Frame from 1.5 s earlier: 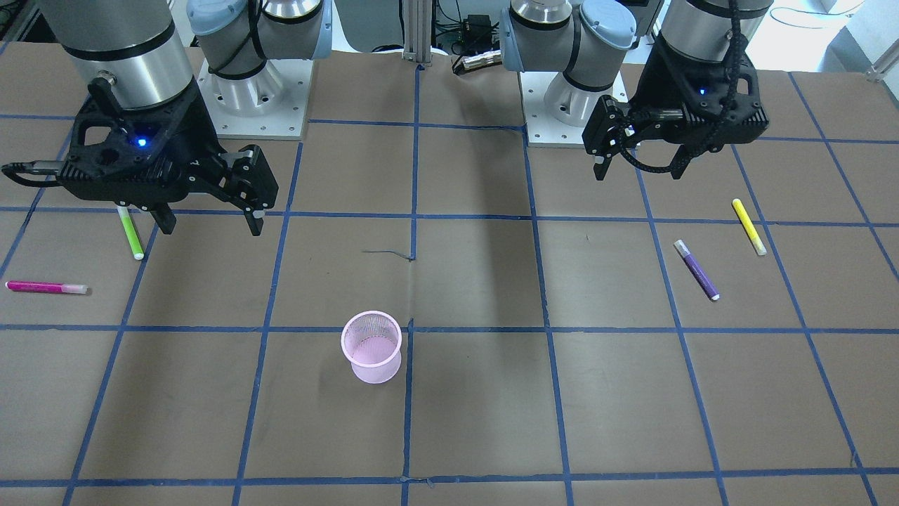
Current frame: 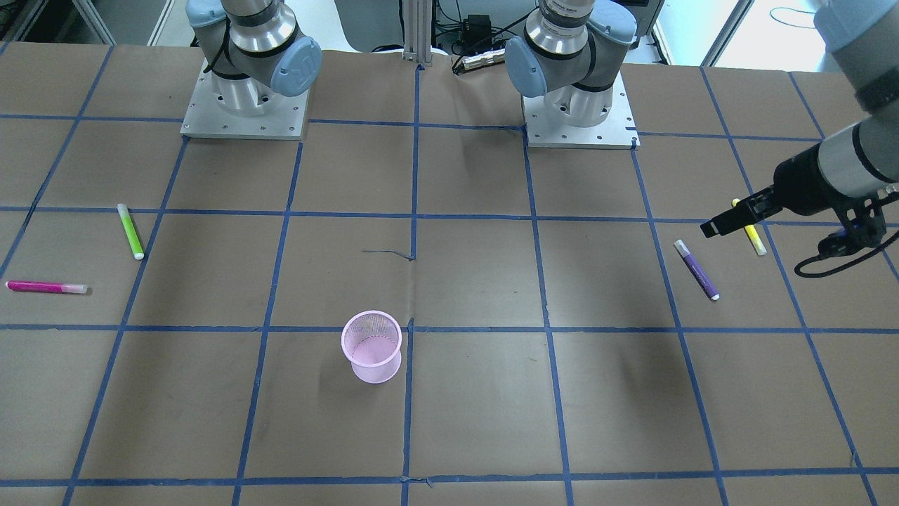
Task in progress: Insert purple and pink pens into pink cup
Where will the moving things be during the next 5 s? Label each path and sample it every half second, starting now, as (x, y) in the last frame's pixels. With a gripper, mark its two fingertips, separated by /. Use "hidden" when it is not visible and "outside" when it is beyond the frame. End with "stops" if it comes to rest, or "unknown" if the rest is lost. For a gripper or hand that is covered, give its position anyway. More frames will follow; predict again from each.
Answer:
pink pen: (46, 288) (46, 288) (46, 288) (46, 288) (46, 288) (46, 288) (46, 288) (43, 287) (33, 283) (36, 277) (82, 276)
robot's left gripper: (741, 212)/(703, 232) (743, 246)/(710, 268) (746, 273)/(712, 290) (736, 282)/(706, 296) (733, 283)/(702, 298) (724, 285)/(697, 299) (713, 288)/(697, 296) (706, 290)/(699, 293) (713, 292)/(707, 295) (721, 291)/(715, 294) (727, 289)/(721, 293)
robot's right gripper: outside outside outside outside (18, 263)/(0, 305) (21, 263)/(7, 301) (24, 274)/(16, 293) (22, 278)/(17, 291) (5, 278)/(1, 286) outside (29, 254)/(24, 265)

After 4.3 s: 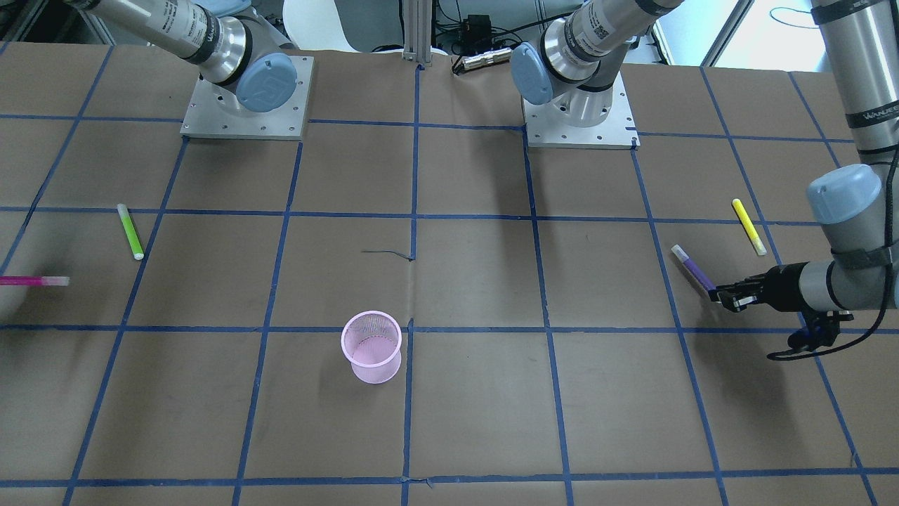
pink pen: (28, 281) (45, 272) (138, 282) (240, 295) (316, 311) (356, 333) (363, 335) (370, 337) stops
purple pen: (697, 273) (703, 273) (711, 271) (720, 268) (724, 267) (723, 267) (702, 265) (682, 262) (599, 271) (486, 289) (424, 305)
robot's left gripper: (717, 292)/(711, 295) (723, 292)/(717, 295) (734, 287)/(727, 290) (746, 286)/(738, 289) (746, 287)/(738, 290) (745, 287)/(737, 290) (745, 286)/(737, 289) (721, 283)/(712, 285) (636, 286)/(626, 289) (493, 298)/(482, 301) (434, 310)/(423, 313)
robot's right gripper: outside outside (86, 254)/(81, 265) (215, 262)/(208, 273) (307, 281)/(301, 290) (334, 301)/(329, 310) (343, 312)/(336, 325) (316, 287)/(278, 340) (168, 256)/(87, 304) (160, 216)/(77, 225) (239, 216)/(160, 212)

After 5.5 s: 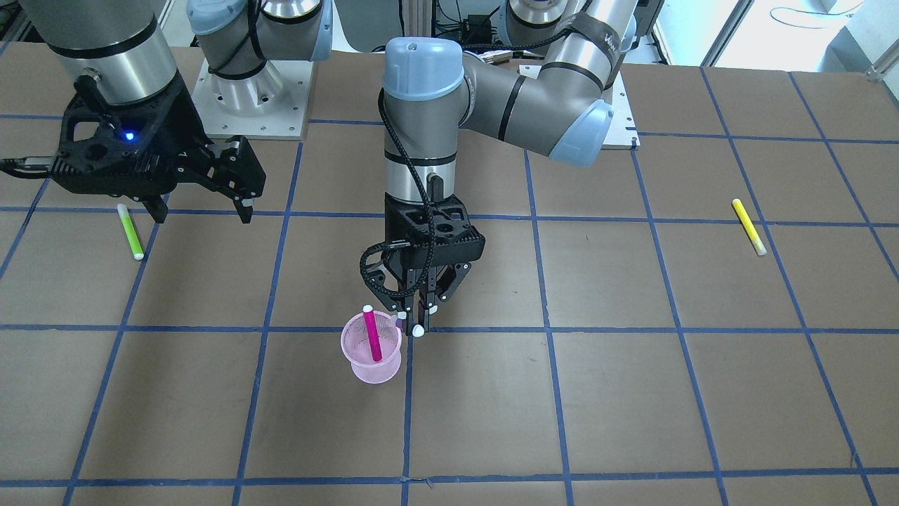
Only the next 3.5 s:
purple pen: (406, 323) (400, 328) (393, 332) (387, 339) (382, 346) (377, 353) stops
robot's left gripper: (420, 330)/(408, 332) (410, 337)/(398, 339) (404, 339)/(392, 341) (399, 341)/(387, 343) (403, 341)/(387, 343) (448, 335)/(387, 342) (566, 311)/(501, 316) (636, 221)/(573, 223)

